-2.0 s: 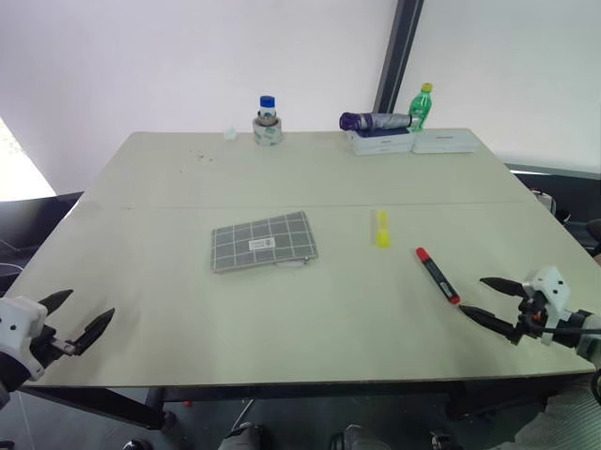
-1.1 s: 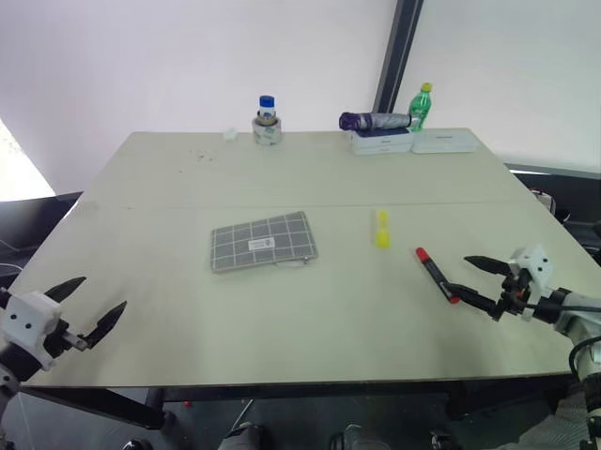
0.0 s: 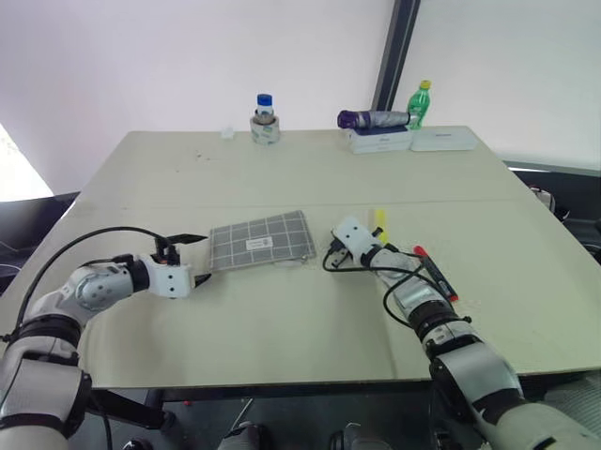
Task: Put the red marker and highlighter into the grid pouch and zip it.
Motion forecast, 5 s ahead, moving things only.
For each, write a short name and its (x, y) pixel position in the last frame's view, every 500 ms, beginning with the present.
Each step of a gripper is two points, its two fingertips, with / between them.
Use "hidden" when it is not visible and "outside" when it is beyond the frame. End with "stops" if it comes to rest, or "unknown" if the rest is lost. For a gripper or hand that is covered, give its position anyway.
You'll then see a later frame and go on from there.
gray grid zipper pouch: (263, 242) (264, 241) (267, 241) (269, 245) (285, 230) (285, 230) (284, 240) (299, 245) (303, 247) (296, 243) (276, 239)
left gripper: (208, 237)/(212, 274) (223, 230)/(223, 270) (236, 256)/(232, 264) (231, 251)/(228, 260) (240, 242)/(240, 250) (240, 240)/(240, 248) (245, 245)/(246, 252) (266, 256)/(267, 263) (270, 255)/(271, 262) (262, 254)/(265, 262) (240, 254)/(243, 260)
right gripper: (359, 236)/(331, 248) (347, 238)/(321, 250) (344, 236)/(318, 248) (352, 217)/(325, 234) (332, 252)/(304, 262) (317, 243)/(302, 247) (307, 254)/(302, 258) (266, 268)/(262, 272) (269, 268)/(267, 275) (303, 268)/(290, 306) (330, 241)/(309, 274)

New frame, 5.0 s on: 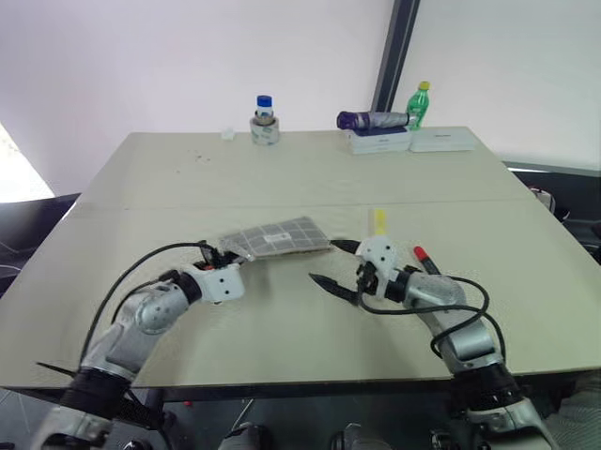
gray grid zipper pouch: (276, 239) (281, 244) (280, 236) (279, 242) (294, 247) (293, 245) (280, 246) (271, 247) (273, 244) (273, 246) (276, 240)
yellow highlighter: (382, 229) (382, 229) (382, 229) (382, 229) (382, 229) (382, 229) (382, 229) (382, 229) hidden (377, 228) (351, 236)
left gripper: (240, 254)/(243, 260) (244, 256)/(243, 264) (249, 236)/(246, 247) (251, 247)/(246, 256) (265, 249)/(261, 258) (263, 247)/(259, 258) (242, 254)/(242, 262) (233, 260)/(235, 268) (235, 255)/(237, 263) (235, 256)/(237, 264) (236, 251)/(238, 259)
right gripper: (330, 241)/(309, 274) (308, 224)/(285, 256) (289, 219)/(266, 252) (283, 203)/(255, 235) (254, 225)/(246, 272) (285, 248)/(273, 289) (361, 235)/(332, 260) (403, 243)/(367, 257) (396, 225)/(354, 228) (391, 233)/(366, 234) (361, 240)/(352, 247)

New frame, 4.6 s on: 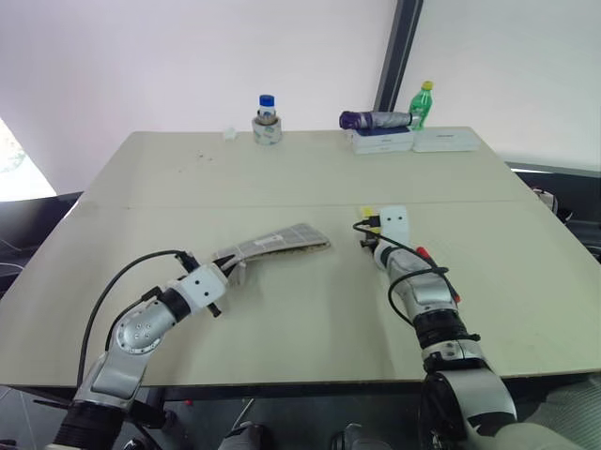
gray grid zipper pouch: (273, 246) (276, 239) (279, 234) (288, 246) (297, 258) (299, 260) (301, 258) (301, 256) (299, 255) (305, 254) (315, 255)
yellow highlighter: (373, 226) (346, 238) (323, 249) (312, 257) (300, 264) hidden hidden hidden hidden hidden hidden
red and black marker: (438, 276) (438, 276) (438, 276) (438, 276) (438, 276) (438, 276) (438, 276) (435, 275) (412, 274) (332, 276) (317, 267)
left gripper: (235, 254)/(237, 263) (237, 250)/(238, 258) (239, 247)/(239, 255) (250, 253)/(250, 263) (262, 260)/(260, 270) (265, 261)/(262, 272) (264, 261)/(261, 271) (263, 261)/(260, 271) (262, 262)/(259, 272) (268, 261)/(265, 271) (278, 260)/(274, 271)
right gripper: (380, 234)/(373, 235) (356, 242)/(347, 250) (335, 248)/(326, 262) (316, 251)/(309, 268) (297, 254)/(293, 274) (347, 251)/(330, 280) (427, 263)/(391, 279) (454, 270)/(422, 277) (419, 276)/(410, 281) (338, 273)/(335, 284) (301, 260)/(300, 266)

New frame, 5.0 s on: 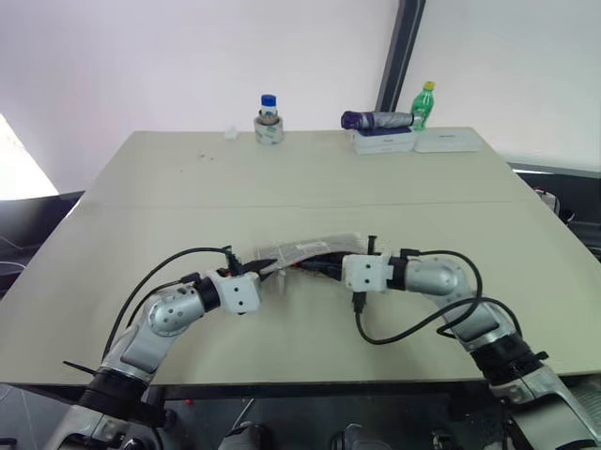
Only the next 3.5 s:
gray grid zipper pouch: (315, 255) (321, 259) (327, 264) (330, 265) (326, 269) (323, 272) (324, 272) (334, 271)
left gripper: (278, 260)/(274, 271) (284, 261)/(280, 272) (290, 262)/(286, 274) (295, 262)/(289, 273) (290, 267)/(285, 278) (285, 272)/(281, 283) (252, 271)/(256, 288) (193, 262)/(216, 297)
right gripper: (301, 260)/(300, 266) (301, 271)/(294, 285) (301, 283)/(287, 303) (297, 282)/(273, 303) (316, 295)/(301, 307) (334, 307)/(330, 311) (389, 290)/(383, 303) (411, 266)/(400, 300)

